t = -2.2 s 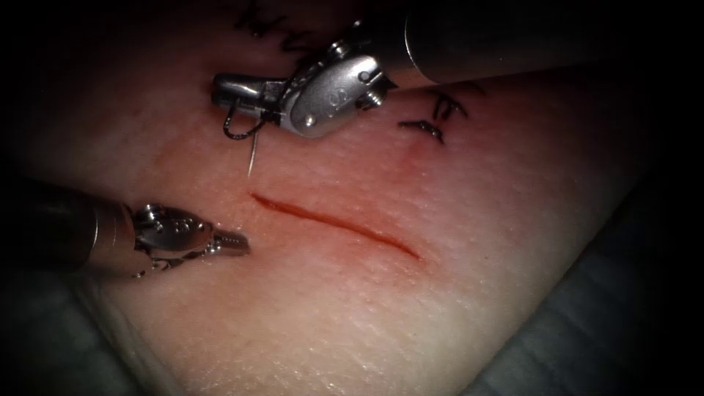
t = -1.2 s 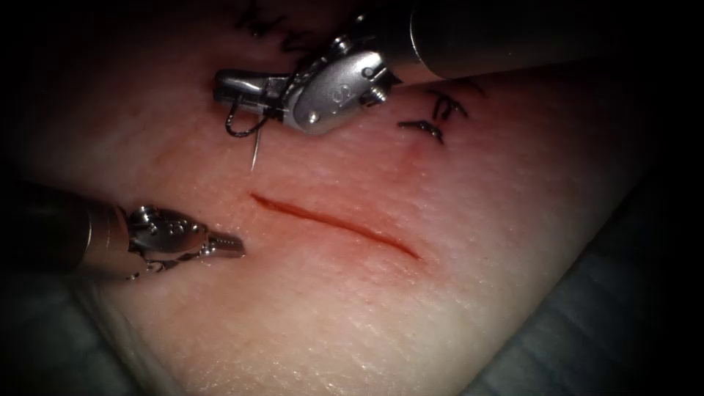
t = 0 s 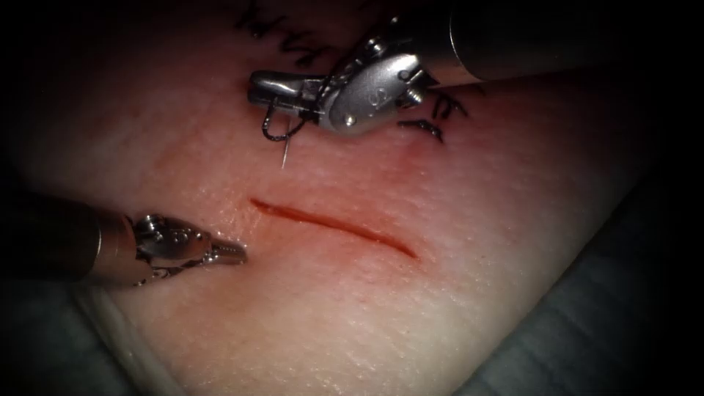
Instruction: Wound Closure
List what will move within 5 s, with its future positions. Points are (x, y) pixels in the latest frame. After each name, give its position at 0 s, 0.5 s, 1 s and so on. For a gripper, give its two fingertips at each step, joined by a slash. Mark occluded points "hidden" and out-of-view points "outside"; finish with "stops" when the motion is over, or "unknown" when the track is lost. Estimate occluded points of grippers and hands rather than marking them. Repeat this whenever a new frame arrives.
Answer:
curved suture needle: (282, 132) (286, 137) (288, 146) (287, 156) (278, 178) (275, 192) (276, 198) (277, 201) (278, 205) stops
black suture thread: (332, 72) (334, 76) (333, 84) (332, 94) (332, 107) (335, 117) (339, 123) (343, 126) (348, 130) stops
left gripper: (245, 252)/(245, 260) (242, 257)/(242, 265) (237, 259)/(237, 267) (236, 260)/(236, 267) (236, 260)/(236, 268) (236, 261)/(236, 268) (238, 257)/(238, 265) (240, 251)/(241, 260) (242, 245)/(243, 255) (256, 229)/(257, 238) (270, 232)/(270, 240)
right gripper: (252, 78)/(249, 95) (256, 84)/(252, 100) (257, 95)/(254, 110) (255, 108)/(252, 123) (246, 134)/(244, 149) (244, 150)/(242, 164) (247, 156)/(243, 170) (249, 160)/(245, 175) (251, 165)/(248, 179) (253, 163)/(249, 177) (257, 162)/(253, 176)

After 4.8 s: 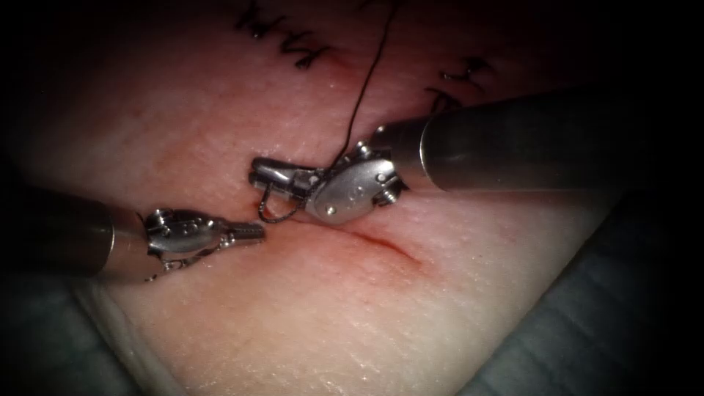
curved suture needle: (280, 204) (286, 202) (288, 194) (294, 186) (294, 179) (290, 178) (285, 184) (280, 189) (274, 198) (266, 209) (260, 219)
black suture thread: (350, 129) (355, 128) (359, 119) (373, 108) (378, 101) (378, 94) (375, 95) (372, 97) (369, 101) stops
left gripper: (264, 230)/(264, 238) (279, 235)/(279, 243) (277, 242)/(276, 250) (275, 245)/(274, 252) (272, 246)/(272, 253) stops
right gripper: (254, 163)/(250, 177) (262, 161)/(257, 174) (264, 147)/(261, 162) (278, 124)/(273, 142) (285, 111)/(277, 129) (286, 99)/(274, 111) (276, 108)/(264, 121) (269, 121)/(259, 137) (258, 149)/(253, 156) (250, 168)/(248, 172) (247, 181)/(245, 185)

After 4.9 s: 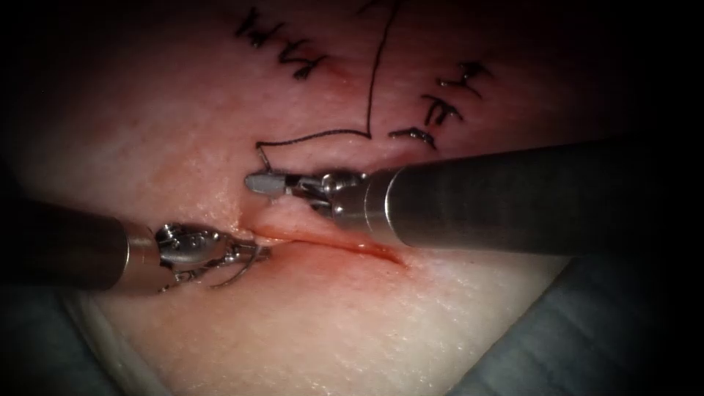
curved suture needle: (261, 218) (259, 223) (261, 224) (264, 225) (270, 218) (272, 214) (271, 213) (271, 211) (274, 210) (278, 209) (282, 207)
black suture thread: (364, 101) (362, 103) (364, 104) (367, 104) (373, 103) (371, 99) (370, 98) (370, 97) (372, 96) (374, 94) (377, 93)
left gripper: (271, 251)/(269, 257) (268, 252)/(267, 259) (269, 250)/(268, 257) (269, 248)/(268, 255) (269, 246)/(268, 254) (268, 245)/(267, 254) (262, 241)/(260, 255) (253, 247)/(252, 258) (259, 246)/(255, 268) (270, 243)/(261, 279) (281, 240)/(266, 290)
right gripper: (248, 179)/(245, 184) (244, 187)/(242, 191) (251, 182)/(244, 196) (257, 177)/(245, 200) (270, 168)/(261, 198) (297, 162)/(285, 196) (302, 172)/(292, 213) (306, 171)/(297, 213) (308, 172)/(299, 214) stops

